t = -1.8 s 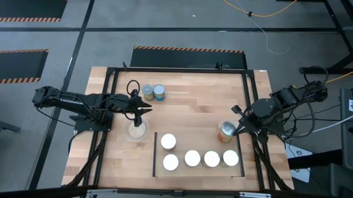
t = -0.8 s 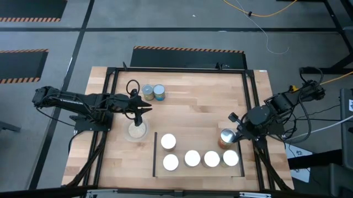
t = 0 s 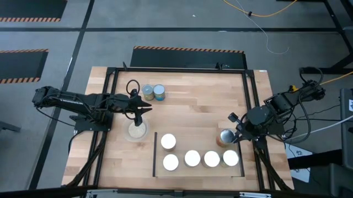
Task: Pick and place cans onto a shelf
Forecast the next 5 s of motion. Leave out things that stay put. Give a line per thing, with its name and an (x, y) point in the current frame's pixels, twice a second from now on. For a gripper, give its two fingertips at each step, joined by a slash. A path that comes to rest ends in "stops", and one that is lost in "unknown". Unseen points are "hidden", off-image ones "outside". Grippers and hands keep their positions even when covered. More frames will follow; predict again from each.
robot's left gripper: (152, 106)/(153, 109) (153, 105)/(154, 108) (155, 94)/(156, 97) (155, 81)/(156, 83) (159, 82)/(160, 84) (164, 85)/(165, 87) (161, 91)/(163, 93) (161, 91)/(163, 94) (161, 93)/(163, 95) stops
robot's right gripper: (234, 143)/(232, 142) (234, 141)/(233, 139) (232, 116)/(232, 114) (221, 100)/(221, 98) (214, 94)/(214, 93) (212, 90)/(212, 89) stops

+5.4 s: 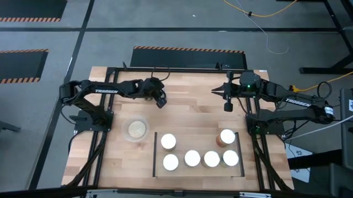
blue-labeled can: (159, 92) (170, 92) (184, 92) (196, 106) (202, 130) (202, 133) (203, 136) stops
robot's left gripper: (163, 93)/(163, 93) (169, 91)/(169, 91) (179, 91)/(179, 91) (192, 106)/(192, 106) (200, 131)/(200, 131) (199, 139)/(199, 139) (200, 139)/(200, 139) (201, 141)/(201, 141) (201, 141)/(201, 141) (200, 143)/(200, 143) (201, 142)/(200, 144)
robot's right gripper: (212, 92)/(212, 91) (211, 93)/(212, 91) (211, 94)/(211, 92) (215, 92)/(215, 90) (220, 98)/(220, 96) (220, 105)/(219, 103) (219, 108)/(218, 106) (216, 111)/(215, 109) stops

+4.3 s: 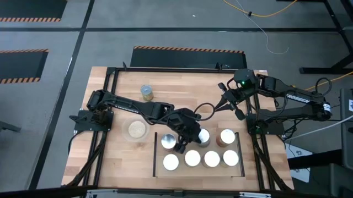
robot's left gripper: (200, 143)/(200, 143) (201, 142)/(200, 144) (203, 138)/(203, 140) (192, 130)/(192, 131) (190, 131)/(190, 131) (193, 132)/(193, 132) (197, 134)/(197, 134) (196, 120)/(196, 120) (172, 79)/(172, 80) (144, 68)/(147, 72) (142, 82)/(145, 85)

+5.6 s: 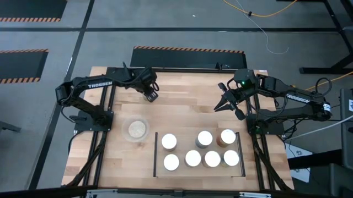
green-labeled can: (147, 92) (147, 92) (147, 92) (147, 92) (147, 91) hidden (172, 85) (179, 92) (181, 108) (185, 124) (187, 133)
robot's left gripper: (150, 88)/(152, 91) (151, 89)/(154, 92) (151, 91)/(153, 93) (152, 92)/(152, 92) (152, 92)/(152, 92) (161, 91)/(161, 91) (171, 86)/(171, 86) (175, 92)/(175, 92) (176, 109)/(176, 109) (180, 124)/(180, 124) (183, 134)/(183, 134)

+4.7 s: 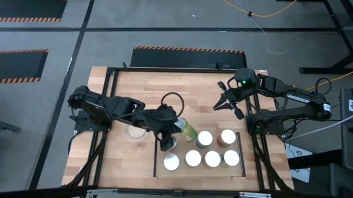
green-labeled can: (186, 130) (187, 135) (187, 136) (188, 139) (187, 140) (186, 139) (184, 139) (184, 139) (184, 139) (185, 139) (186, 142)
robot's left gripper: (182, 130)/(182, 130) (183, 136)/(183, 136) (183, 137)/(183, 137) (184, 140)/(184, 140) (184, 142)/(184, 142) (183, 141)/(183, 141) stops
robot's right gripper: (214, 110)/(213, 109) (209, 115)/(208, 113) (197, 120)/(196, 119) (192, 124)/(190, 123) (191, 129)/(190, 128) stops

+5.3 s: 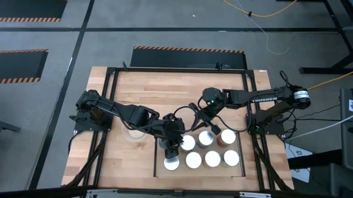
robot's left gripper: (183, 139)/(183, 141) (183, 138)/(183, 140) (182, 127)/(182, 128) (160, 105)/(160, 105) (150, 113)/(150, 113) (141, 113)/(141, 114) stops
robot's right gripper: (192, 131)/(191, 130) (192, 131)/(191, 130) (202, 125)/(201, 124) (226, 114)/(225, 113) (242, 117)/(241, 115) (231, 121)/(230, 120) (227, 123)/(226, 121) (230, 123)/(229, 122) (228, 122)/(228, 120) (223, 117)/(223, 115) (222, 114)/(222, 112)

